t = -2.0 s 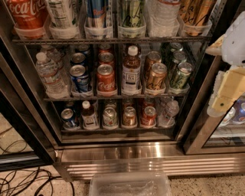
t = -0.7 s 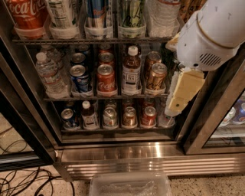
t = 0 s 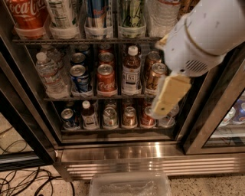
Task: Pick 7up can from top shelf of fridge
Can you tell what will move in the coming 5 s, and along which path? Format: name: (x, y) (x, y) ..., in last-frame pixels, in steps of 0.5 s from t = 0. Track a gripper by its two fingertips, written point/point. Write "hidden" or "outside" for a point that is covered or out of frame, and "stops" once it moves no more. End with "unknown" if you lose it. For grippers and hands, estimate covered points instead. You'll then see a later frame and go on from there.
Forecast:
robot gripper with yellow fingers: (155, 116)/(155, 45) (111, 109)/(126, 40) (87, 92)/(112, 29) (72, 82)/(105, 21) (65, 80)/(101, 19) (58, 78)/(97, 17) (34, 93)/(82, 38) (20, 81)/(83, 37) (14, 67)/(86, 30) (11, 57)/(88, 24) (11, 59)/(88, 24)

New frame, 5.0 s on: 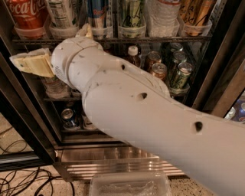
robot gripper with yellow fingers: (11, 59)/(88, 24) (18, 54)/(77, 26) (24, 54)/(77, 26) (24, 51)/(75, 27) (25, 48)/(72, 28) (26, 46)/(72, 27) (24, 40)/(71, 24) (28, 34)/(69, 22) (32, 33)/(70, 21) (37, 30)/(73, 19) (41, 24)/(75, 15)

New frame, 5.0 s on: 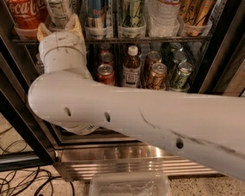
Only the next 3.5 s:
white and green 7up can: (60, 11) (59, 8) (59, 7) (59, 6) (58, 3) (57, 1) hidden (70, 1)
robot gripper with yellow fingers: (41, 24)/(75, 15) (41, 8)/(77, 1) (41, 8)/(76, 1) (41, 7)/(76, 1) (40, 4)/(75, 0) (38, 1)/(74, 0) (38, 0)/(73, 0) (50, 6)/(86, 0)

